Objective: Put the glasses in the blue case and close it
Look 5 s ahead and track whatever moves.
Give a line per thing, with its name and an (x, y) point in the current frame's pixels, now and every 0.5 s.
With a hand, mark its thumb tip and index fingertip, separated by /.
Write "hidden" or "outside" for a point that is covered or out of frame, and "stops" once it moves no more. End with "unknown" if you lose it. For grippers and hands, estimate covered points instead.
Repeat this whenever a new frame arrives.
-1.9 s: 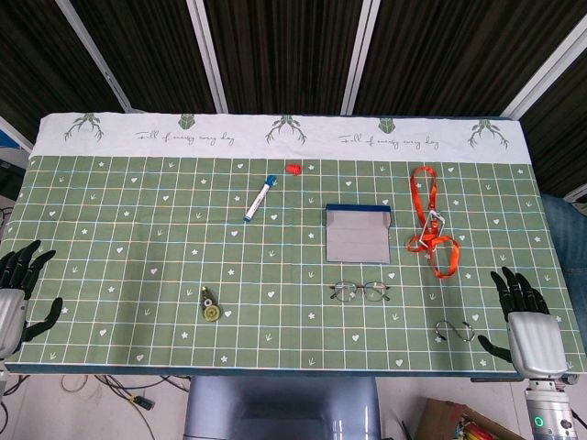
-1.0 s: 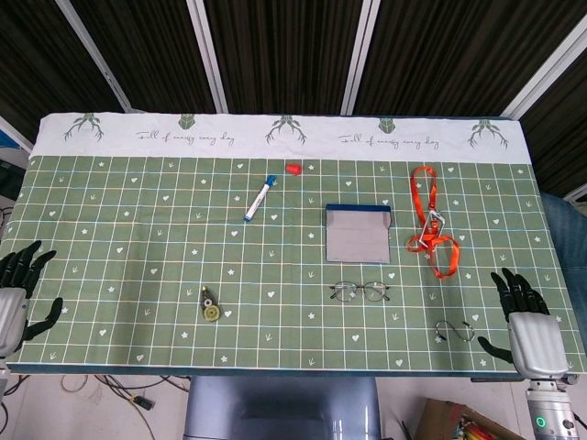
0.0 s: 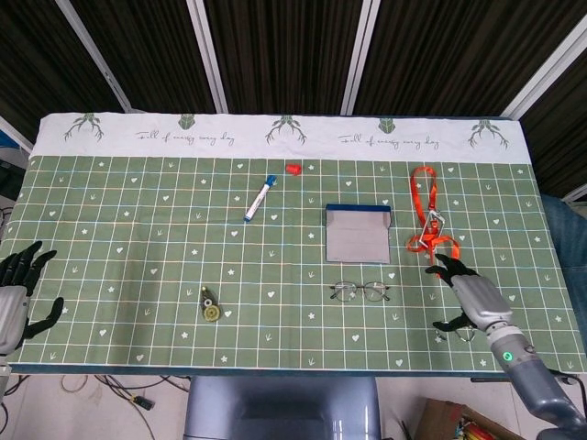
wire-frame glasses: (360, 291) (360, 291) (360, 291) (360, 291) (360, 291) (360, 289) (360, 289) (360, 289) (360, 280) (363, 250) (366, 227)
right robot hand: (433, 324)/(426, 270) (390, 303)/(383, 272) (370, 294)/(368, 274) (359, 291)/(359, 279) (358, 288)/(357, 281) (360, 287)/(360, 281) (360, 287)/(360, 281) (360, 287)/(360, 281) (360, 280)/(361, 274) (364, 249)/(365, 245) (367, 227)/(368, 223)

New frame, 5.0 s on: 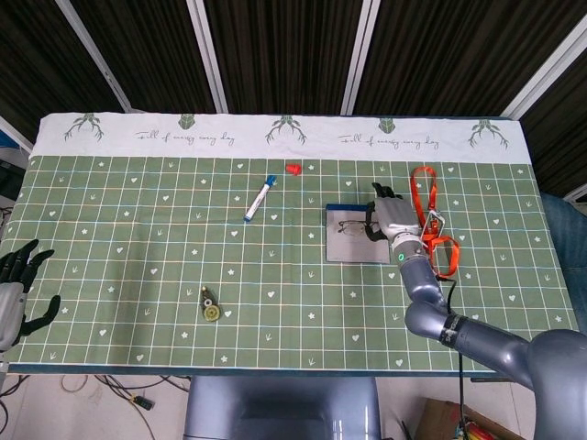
right robot hand: (367, 227)/(368, 223) (362, 222)/(363, 218) (359, 220)/(360, 215) (361, 219)/(362, 215) (363, 219)/(363, 214) (362, 218)/(360, 195) (368, 252)/(363, 213) (374, 273)/(369, 237) (365, 272)/(360, 240) (360, 269)/(357, 241) (360, 266)/(357, 240)

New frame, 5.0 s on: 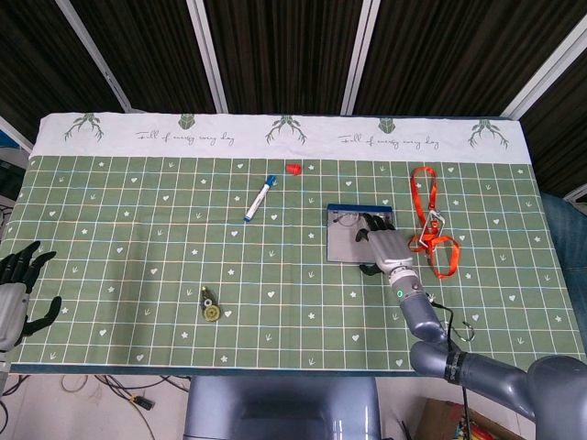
wire-frame glasses: (360, 219) (360, 219) (360, 219) (360, 215) (360, 208) (360, 203) (360, 203) (359, 203) (354, 215) (354, 231) (349, 231)
blue glasses case: (360, 234) (360, 234) (359, 233) (358, 227) (358, 217) (359, 209) (359, 206) (357, 206) (353, 219) (352, 231) (349, 230)
right robot hand: (360, 266)/(357, 240) (359, 265)/(356, 241) (359, 262)/(355, 241) (359, 255)/(355, 238) (360, 243)/(357, 229) (360, 230)/(358, 218) (358, 223)/(358, 215) (357, 224)/(357, 218) (355, 236)/(355, 231) (358, 247)/(358, 241) (351, 241)/(351, 236)

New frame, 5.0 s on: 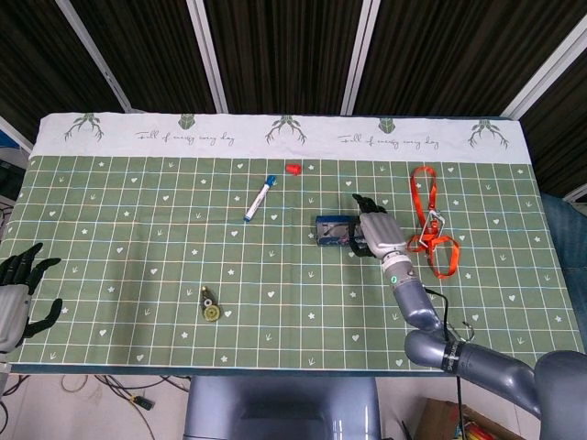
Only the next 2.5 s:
right robot hand: (351, 241)/(351, 236) (348, 230)/(348, 225) (351, 223)/(350, 214) (350, 221)/(349, 214) (352, 217)/(348, 187) (351, 224)/(347, 173)

